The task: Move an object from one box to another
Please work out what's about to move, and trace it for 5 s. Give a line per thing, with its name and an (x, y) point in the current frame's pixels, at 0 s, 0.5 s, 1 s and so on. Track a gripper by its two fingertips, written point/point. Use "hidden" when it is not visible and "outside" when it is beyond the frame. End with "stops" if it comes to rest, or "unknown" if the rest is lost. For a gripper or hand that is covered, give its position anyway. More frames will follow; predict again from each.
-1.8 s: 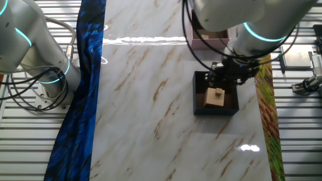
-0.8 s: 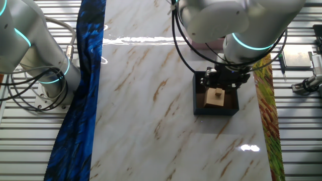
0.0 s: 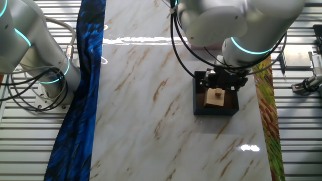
small wooden cube: (218, 92) (217, 92) (216, 92) (217, 84) (216, 79) (217, 78) (219, 93) (218, 102) (220, 84) (221, 66) (222, 61)
gripper: (208, 90)/(225, 92) (209, 90)/(223, 93) (212, 91)/(221, 93) (215, 85)/(220, 86) (214, 78)/(219, 79) (214, 78)/(219, 79) (216, 95)/(221, 97) (215, 102)/(220, 104) (217, 82)/(222, 84) (218, 62)/(223, 64) (218, 62)/(223, 64)

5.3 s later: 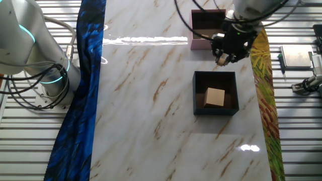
small wooden cube: (221, 61) (220, 46) (218, 34) (215, 27) (210, 21) (205, 13) (202, 12) (198, 14) (198, 20) (197, 26) (197, 28)
gripper: (219, 62)/(224, 63) (216, 46)/(221, 48) (212, 29)/(216, 31) (212, 27)/(216, 29) (207, 23)/(211, 25) (202, 14)/(206, 15) (199, 14)/(203, 15) (196, 15)/(200, 16) (196, 16)/(200, 17) (196, 17)/(200, 18) (194, 16)/(203, 19)

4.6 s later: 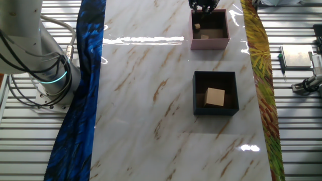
gripper: (196, 16)/(201, 18) (196, 17)/(202, 20) (206, 24)/(206, 24) (210, 30)/(210, 30) (210, 30)/(210, 30) (215, 46)/(215, 46) (215, 55)/(215, 55) (214, 52)/(214, 52) (216, 65)/(216, 65) (218, 83)/(218, 83) (216, 74)/(216, 74)

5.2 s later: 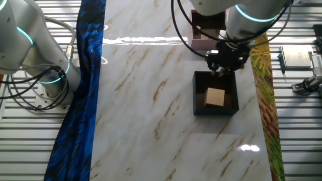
gripper: (215, 73)/(218, 74) (214, 73)/(219, 75) (216, 83)/(223, 86) (214, 94)/(230, 98) (212, 94)/(231, 98) (208, 93)/(230, 98) (208, 95)/(229, 99) (207, 95)/(228, 100) (207, 95)/(228, 100) (210, 94)/(225, 98) (212, 84)/(228, 89)

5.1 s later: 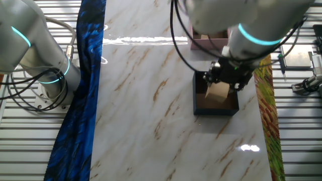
large wooden cube: (217, 92) (218, 87) (217, 87) (218, 87) (219, 88) (220, 81) (221, 61) (221, 47) (221, 43) (219, 32) (218, 20)
gripper: (212, 84)/(228, 89) (212, 79)/(229, 86) (212, 79)/(228, 86) (213, 79)/(229, 86) (212, 80)/(229, 86) (213, 75)/(229, 82) (216, 49)/(232, 56) (216, 38)/(230, 45) (215, 37)/(230, 43) (214, 15)/(228, 21) (213, 9)/(226, 15)

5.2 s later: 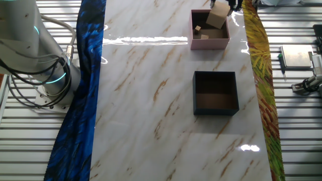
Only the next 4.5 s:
large wooden cube: (218, 15) (218, 15) (216, 16) (215, 21) (214, 25) (214, 26) (214, 27) (213, 28) stops
gripper: (213, 9)/(226, 15) (212, 10)/(226, 14) (211, 12)/(225, 15) (208, 18)/(222, 20) (208, 23)/(221, 24) (208, 22)/(222, 24) (208, 22)/(222, 24) (207, 21)/(221, 23) (208, 22)/(223, 24) (213, 29)/(227, 30)

